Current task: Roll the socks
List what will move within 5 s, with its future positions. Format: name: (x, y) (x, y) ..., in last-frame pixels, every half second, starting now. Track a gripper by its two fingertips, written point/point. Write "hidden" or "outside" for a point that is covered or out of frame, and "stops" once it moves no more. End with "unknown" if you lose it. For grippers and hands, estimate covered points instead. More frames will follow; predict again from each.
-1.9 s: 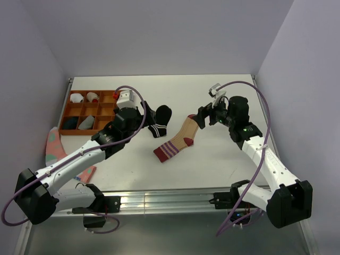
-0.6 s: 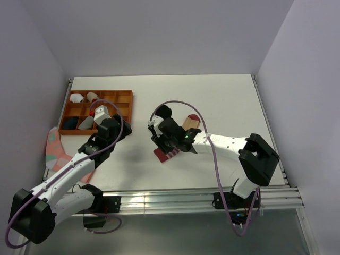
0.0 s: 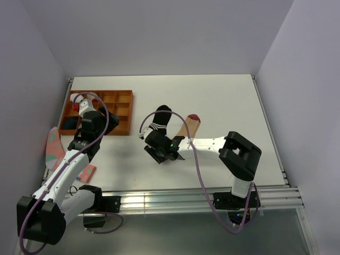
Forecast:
tan sock with maroon toe and purple stripes: (178, 140) (178, 140) (182, 137) (185, 139) (186, 140) stops
robot's left gripper: (108, 123)/(116, 116) (108, 122)/(116, 116) (111, 123)/(118, 118) (138, 126)/(144, 126) (164, 139)/(169, 142) (176, 146)/(181, 151) (179, 150)/(183, 155) (180, 154)/(184, 158) (180, 156)/(183, 160) (183, 156)/(184, 157) (185, 155)/(185, 155)
robot's right gripper: (156, 157)/(160, 153) (157, 157)/(160, 153) (167, 153)/(167, 153) (176, 157)/(176, 157) (181, 162)/(181, 162) (183, 161)/(183, 161) (183, 160)/(183, 160) (184, 159)/(184, 159) (184, 159)/(184, 158) (185, 159)/(185, 159) (186, 156)/(186, 155)

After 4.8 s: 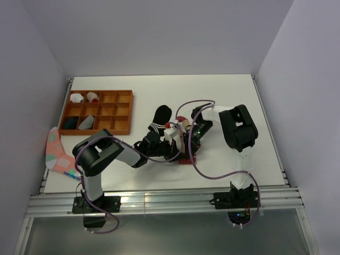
tan sock with maroon toe and purple stripes: (188, 141) (188, 139) (190, 137) (191, 136) stops
robot's left gripper: (184, 157)/(184, 157) (187, 154)/(187, 154) (190, 151)/(190, 151) (193, 150)/(193, 150) (194, 149)/(194, 149) (192, 150)/(192, 150) (191, 151)/(191, 151) (190, 151)/(190, 151) (189, 151)/(189, 151) (185, 147)/(187, 146) (181, 145)/(184, 145)
robot's right gripper: (186, 159)/(186, 158) (189, 150)/(190, 148) (197, 146)/(199, 143) (204, 141)/(207, 138) (202, 151)/(204, 145) (200, 162)/(199, 153) (197, 161)/(195, 152) (195, 155)/(194, 148) (197, 152)/(197, 150) (200, 155)/(200, 154) (200, 155)/(200, 154)

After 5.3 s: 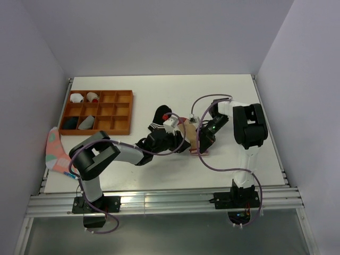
tan sock with maroon toe and purple stripes: (193, 137) (195, 136) (195, 137) (196, 137) (198, 137) (201, 137) (200, 138) (196, 139) (194, 140) stops
robot's left gripper: (186, 143)/(190, 144) (194, 144)/(198, 148) (194, 149)/(198, 152) (198, 150)/(198, 150) (201, 148)/(201, 148) (201, 148)/(201, 148) (200, 148)/(200, 148) (194, 152)/(194, 152) (192, 154)/(192, 154) (190, 154)/(190, 154) (189, 154)/(190, 154)
robot's right gripper: (200, 152)/(201, 152) (201, 153)/(202, 153) (201, 153)/(202, 153) (202, 154)/(202, 153) (203, 151)/(204, 150) (210, 146)/(212, 144) (216, 148)/(218, 143) (207, 157)/(208, 147) (199, 160)/(198, 150) (197, 161)/(196, 152) (198, 158)/(198, 155)

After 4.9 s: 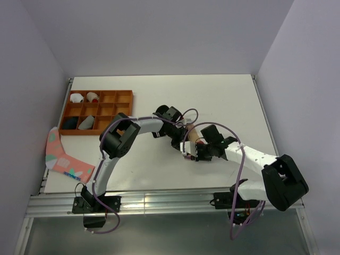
robot's left gripper: (189, 154)/(190, 154) (193, 151)/(193, 151) (190, 148)/(192, 146) (188, 147)/(191, 147) (196, 141)/(201, 146) (197, 148)/(201, 154) (197, 150)/(201, 156) (197, 149)/(201, 154) (198, 143)/(202, 148) (201, 150)/(204, 155) (201, 151)/(204, 155)
robot's right gripper: (197, 158)/(197, 155) (203, 156)/(203, 153) (206, 158)/(206, 157) (207, 158)/(207, 156) stops

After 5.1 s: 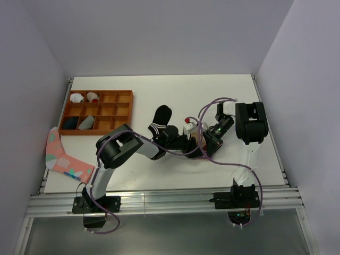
tan sock with maroon toe and purple stripes: (198, 141) (199, 141) (201, 141) (199, 142) (196, 143) (192, 146) (190, 151) (189, 151) (189, 151) (188, 151) (186, 151)
robot's left gripper: (201, 151)/(204, 155) (203, 152)/(204, 153) (203, 150)/(204, 151) (198, 149)/(199, 149) (194, 151)/(195, 151) (191, 157)/(192, 157) (188, 162)/(189, 161) (188, 163)/(188, 163) (187, 163)/(188, 163) (187, 162)/(187, 161) (185, 158)/(186, 158)
robot's right gripper: (208, 157)/(209, 157) (208, 157)/(209, 157) (208, 146)/(211, 144) (211, 146)/(214, 141) (210, 154)/(212, 143) (203, 163)/(201, 150) (199, 165)/(197, 152) (199, 171)/(196, 159) (196, 169)/(194, 161) (194, 167)/(193, 163) (192, 166)/(192, 162)

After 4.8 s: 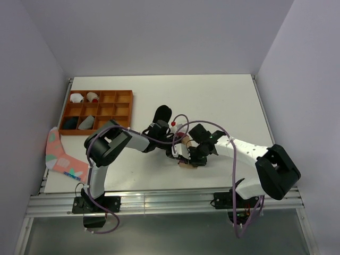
robot's left gripper: (186, 160)/(187, 160) (181, 154)/(181, 153) (175, 148)/(177, 148) (175, 148)/(176, 148) (178, 150)/(178, 150) (171, 151)/(174, 152) (172, 146)/(178, 151) (174, 149)/(180, 156) (178, 151)/(184, 156) (183, 154)/(183, 154) (184, 153)/(184, 153)
robot's right gripper: (193, 166)/(193, 163) (190, 164)/(189, 161) (190, 164)/(190, 161) (189, 162)/(189, 160) (189, 160)/(190, 159) (189, 160)/(190, 159) (189, 160)/(190, 159) (189, 159)/(190, 158) (189, 159)/(190, 158) (190, 159)/(191, 158) (192, 152)/(194, 150)

